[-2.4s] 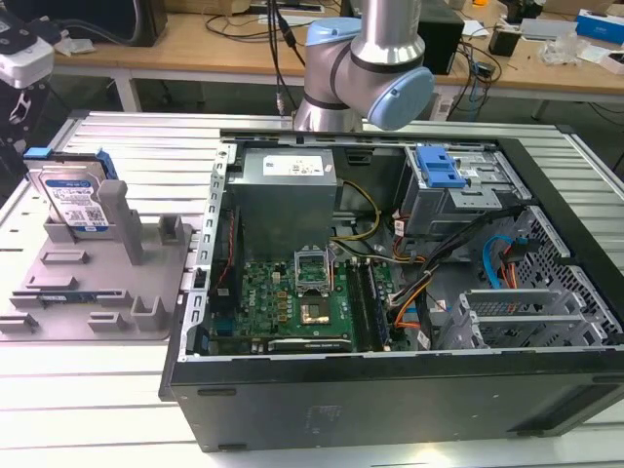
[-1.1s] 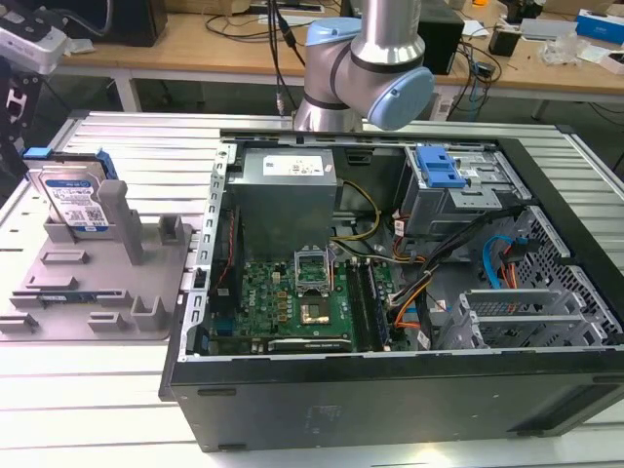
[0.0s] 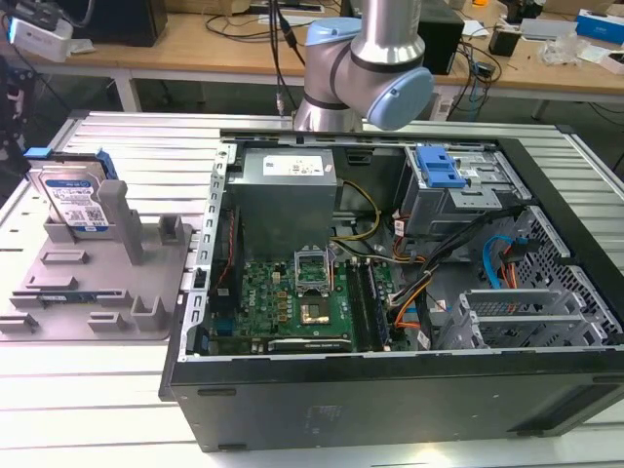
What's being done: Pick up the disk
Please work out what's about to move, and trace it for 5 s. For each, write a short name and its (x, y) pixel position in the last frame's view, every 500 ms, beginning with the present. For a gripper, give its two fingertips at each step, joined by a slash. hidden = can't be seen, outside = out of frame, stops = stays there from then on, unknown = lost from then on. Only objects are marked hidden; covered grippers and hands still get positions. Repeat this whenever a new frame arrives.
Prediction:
black robot gripper: (18, 176)/(31, 164) (28, 165)/(39, 153) (35, 157)/(43, 145) (36, 151)/(44, 140) (37, 148)/(45, 137) (41, 144)/(48, 134) (41, 144)/(48, 133) (40, 143)/(48, 132) (36, 144)/(48, 130) (33, 144)/(48, 128) (22, 146)/(45, 123)

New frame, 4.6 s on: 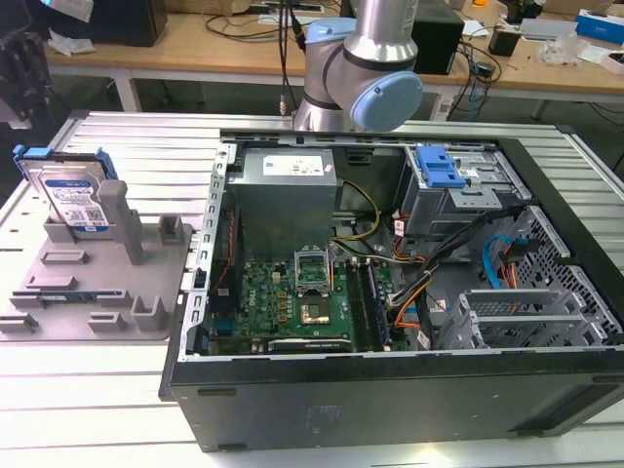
black robot gripper: (32, 144)/(48, 128) (19, 147)/(44, 121) (16, 148)/(43, 120) (16, 149)/(43, 122) (16, 151)/(44, 123) (17, 152)/(44, 125) (18, 154)/(45, 127) (19, 157)/(46, 130) (20, 160)/(47, 132) (21, 162)/(48, 135) (22, 165)/(49, 137)

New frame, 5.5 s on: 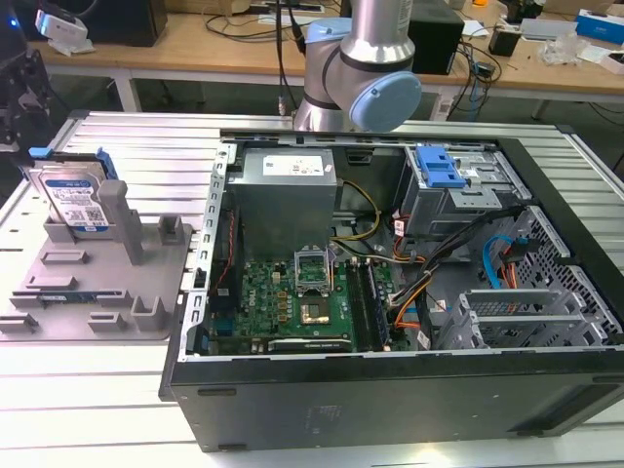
black robot gripper: (23, 167)/(50, 139) (25, 169)/(51, 142) (26, 171)/(51, 145) (27, 172)/(52, 146) (28, 173)/(52, 147) (30, 174)/(52, 150) (33, 175)/(51, 155) stops

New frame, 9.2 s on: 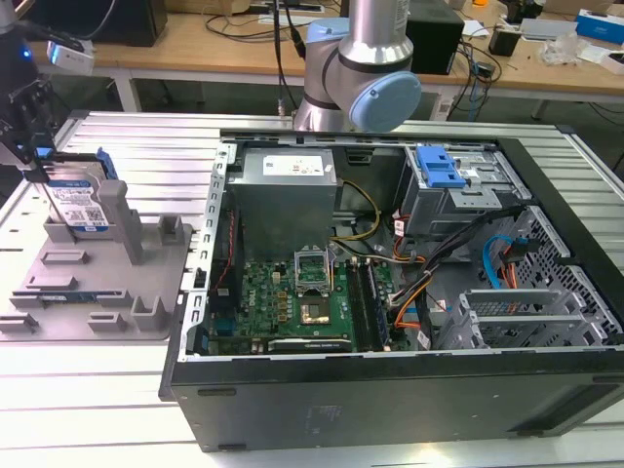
hard disk in blue caddy: (76, 196) (76, 196) (76, 196) (76, 196) (76, 196) (76, 195) (76, 195) (74, 192) (74, 189) (72, 185) (71, 181)
black robot gripper: (40, 182)/(54, 165) (41, 182)/(53, 167) (43, 182)/(52, 168) (44, 182)/(51, 170) (43, 182)/(51, 169) (43, 182)/(51, 169) (43, 181)/(50, 168) (41, 178)/(49, 165) (40, 175)/(48, 162) (38, 171)/(46, 158) (36, 166)/(44, 153)

